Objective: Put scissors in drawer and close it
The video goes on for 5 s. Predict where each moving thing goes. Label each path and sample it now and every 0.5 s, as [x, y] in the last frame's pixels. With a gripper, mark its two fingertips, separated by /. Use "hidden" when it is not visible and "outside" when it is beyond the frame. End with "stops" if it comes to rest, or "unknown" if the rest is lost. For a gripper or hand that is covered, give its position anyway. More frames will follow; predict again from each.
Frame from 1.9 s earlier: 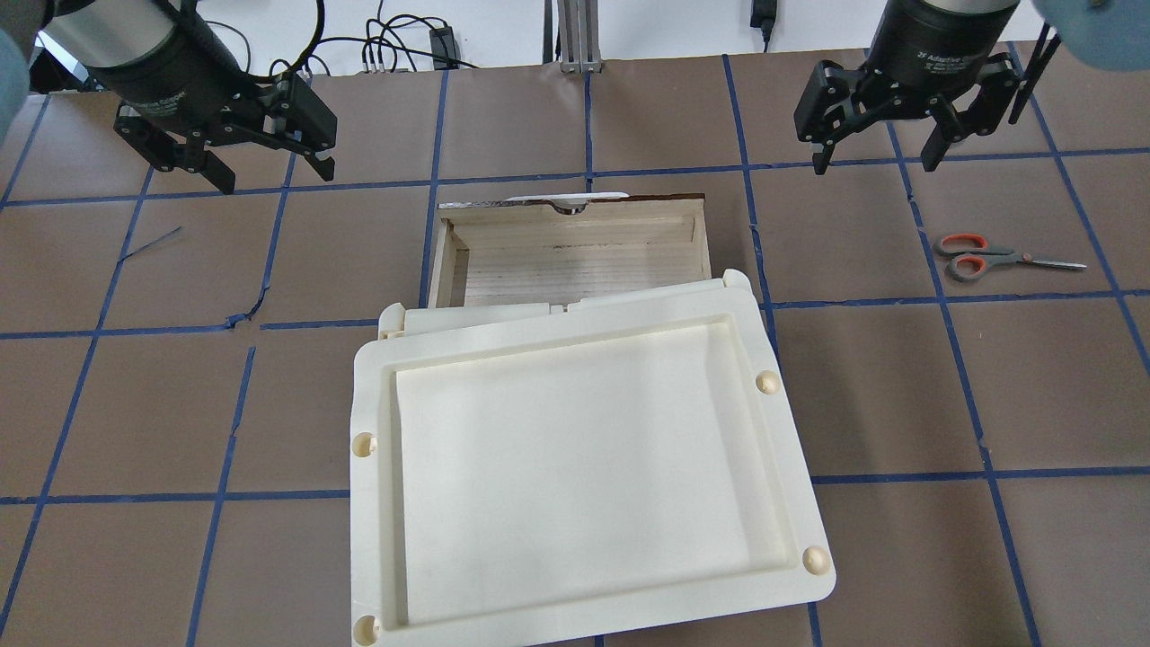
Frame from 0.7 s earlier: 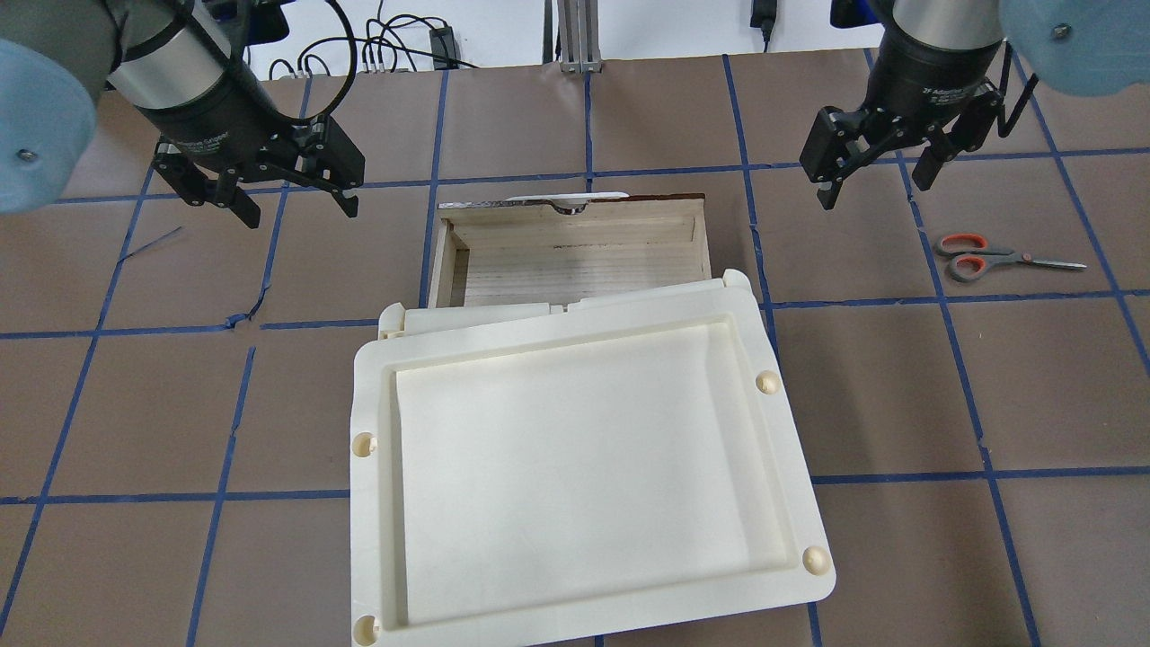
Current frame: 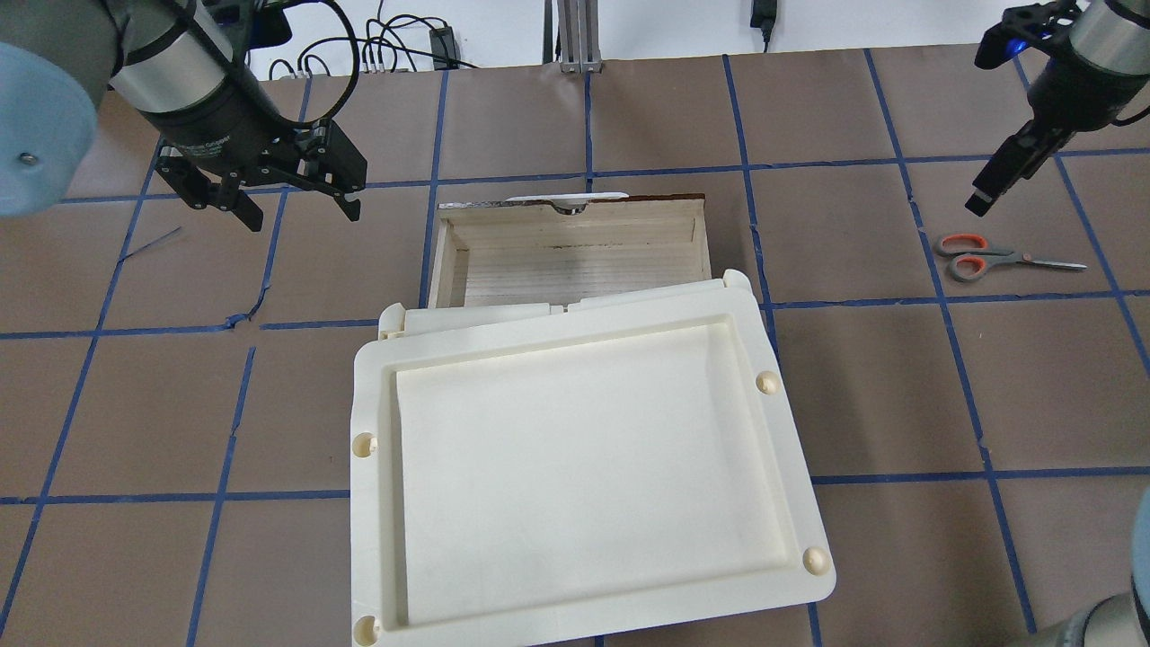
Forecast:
orange-handled scissors: [1003, 259] [1003, 259] [1003, 259] [1003, 259] [1003, 259] [1003, 259] [1001, 243] [965, 197] [873, 185] [751, 204] [628, 223]
robot's left gripper: [265, 222]/[353, 211] [265, 224]/[354, 213] [266, 225]/[354, 214] [266, 225]/[355, 214] [266, 227]/[355, 216] [272, 237]/[360, 226] [279, 246]/[365, 235] [279, 246]/[366, 235] [283, 248]/[370, 237] [284, 246]/[371, 236] [307, 255]/[395, 248]
robot's right gripper: [975, 205]/[1020, 170] [1020, 233]/[1033, 182] [1038, 271]/[1032, 215] [1033, 282]/[1022, 228] [1024, 282]/[1015, 232] [1018, 272]/[1012, 242] [1014, 250]/[1011, 234] [991, 199]/[989, 182] [863, 157]/[860, 138] [713, 178]/[711, 158] [612, 237]/[612, 217]

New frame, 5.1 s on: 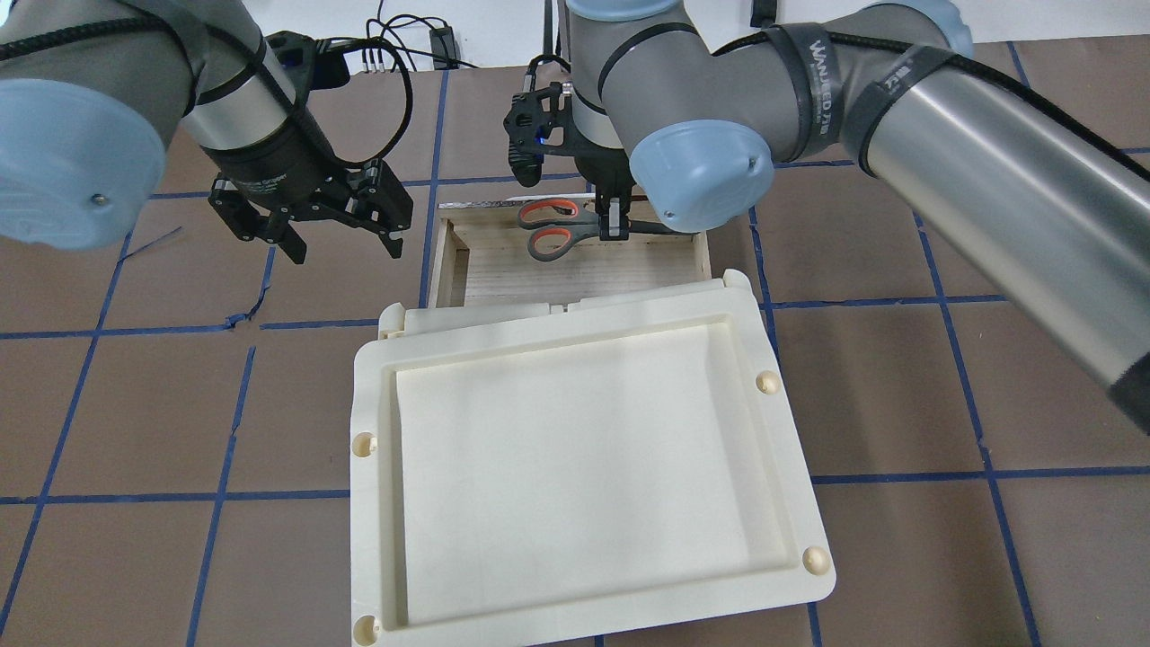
orange-handled scissors: [593, 228] [566, 258] [553, 273] [552, 277] [543, 288] stops
robot's left gripper: [310, 256]/[398, 250] [313, 257]/[400, 251] [312, 259]/[398, 253] [306, 258]/[392, 254] [298, 257]/[383, 253] [280, 254]/[365, 249] [276, 254]/[361, 249] [270, 231]/[355, 225] [324, 176]/[397, 165] [373, 158]/[435, 145] [395, 181]/[455, 167]
robot's right gripper: [601, 245]/[602, 225] [578, 270]/[579, 251] [566, 283]/[567, 264] [566, 288]/[567, 270] [560, 298]/[561, 279] [560, 303]/[561, 283] [558, 317]/[564, 266] [565, 260]/[588, 195] [676, 199]/[734, 147] [786, 146]/[880, 125] [813, 153]/[916, 148]

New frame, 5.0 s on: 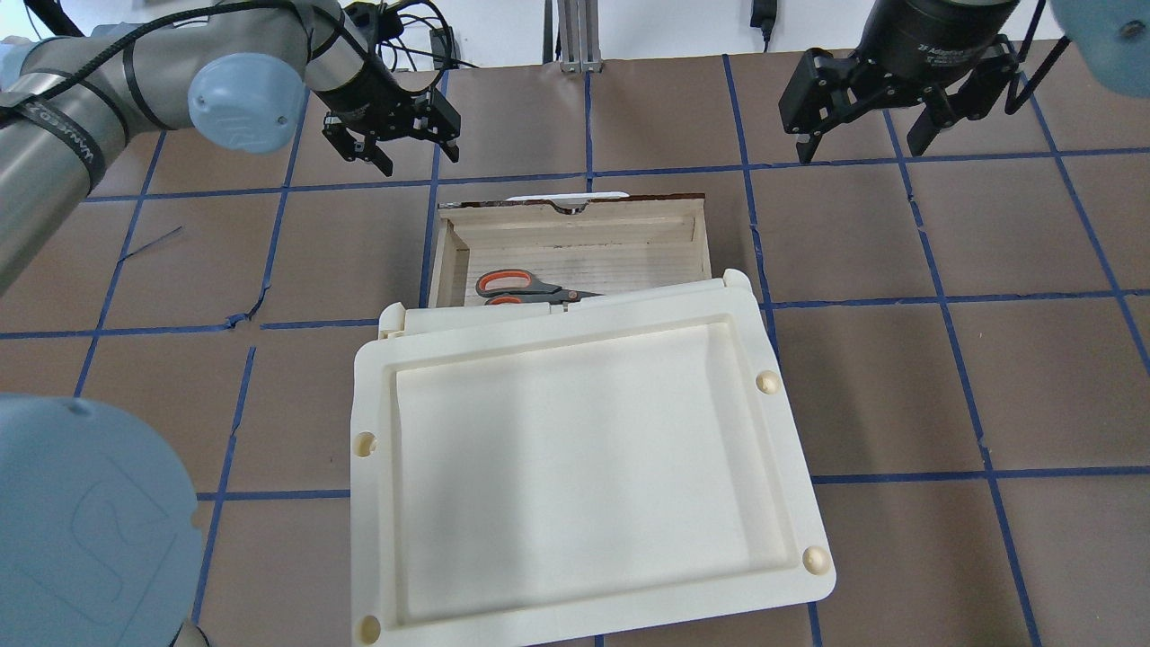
orange-handled scissors: [541, 293] [541, 293] [541, 293] [541, 293] [541, 293] [541, 293] [539, 302] [535, 316] hidden hidden hidden
wooden drawer with white handle: [570, 257] [570, 257] [570, 257] [570, 257] [570, 257] [570, 257] [567, 265] [563, 279] [564, 293] [565, 308] [566, 331]
robot's left gripper: [395, 181]/[455, 167] [400, 201]/[460, 188] [403, 189]/[462, 175] [404, 191]/[464, 176] [406, 203]/[465, 183] [406, 227]/[466, 206] [413, 248]/[473, 225] [421, 266]/[480, 239] [424, 280]/[484, 252] [424, 296]/[485, 266] [420, 318]/[483, 286]
robot's right gripper: [813, 153]/[916, 148] [841, 153]/[944, 151] [867, 166]/[976, 160] [862, 169]/[970, 163] [850, 170]/[955, 159] [849, 173]/[953, 162] stops

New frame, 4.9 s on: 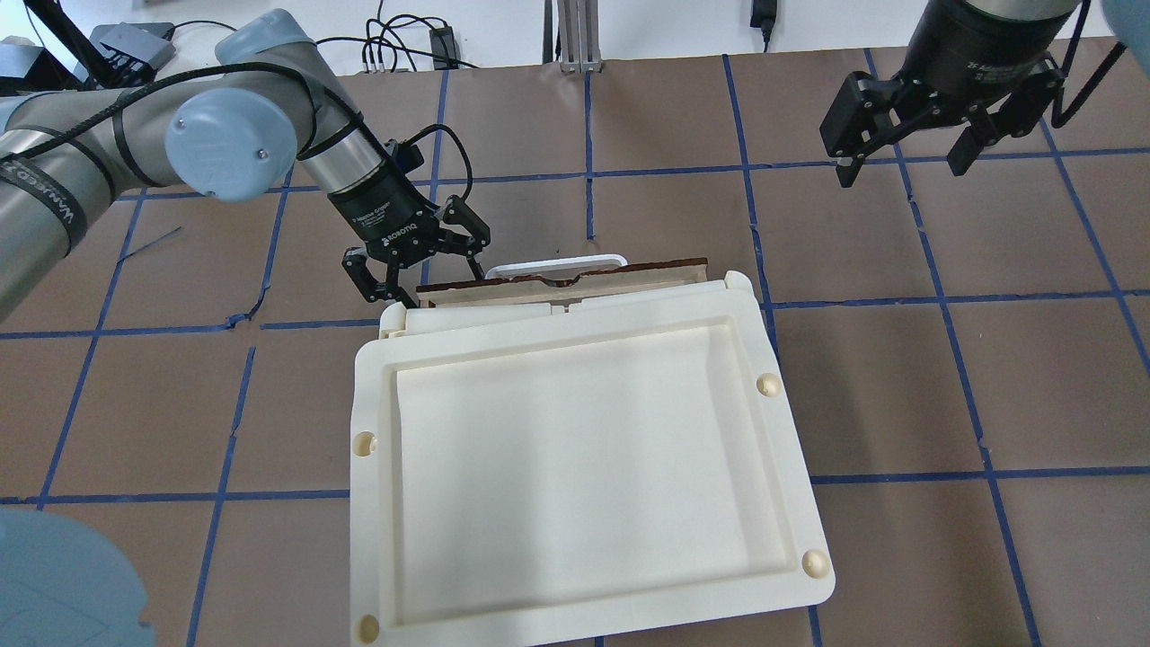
wooden drawer with white handle: [566, 327] [567, 342] [568, 355] [568, 363] stops
robot's left gripper: [421, 312]/[484, 281] [418, 329]/[483, 297] [416, 342]/[482, 309] [414, 353]/[481, 318] [414, 356]/[482, 321] [414, 351]/[481, 316] [411, 345]/[478, 311] [392, 351]/[461, 324] [379, 292]/[447, 267] [305, 200]/[383, 194] [286, 200]/[370, 194]
robot's right gripper: [847, 178]/[950, 167] [847, 178]/[950, 168] [847, 178]/[949, 168] [847, 178]/[950, 168] [847, 178]/[950, 168] [847, 178]/[950, 168] [847, 178]/[950, 168] [848, 178]/[951, 168] [833, 174]/[936, 167] [822, 197]/[924, 192] [821, 196]/[924, 192]

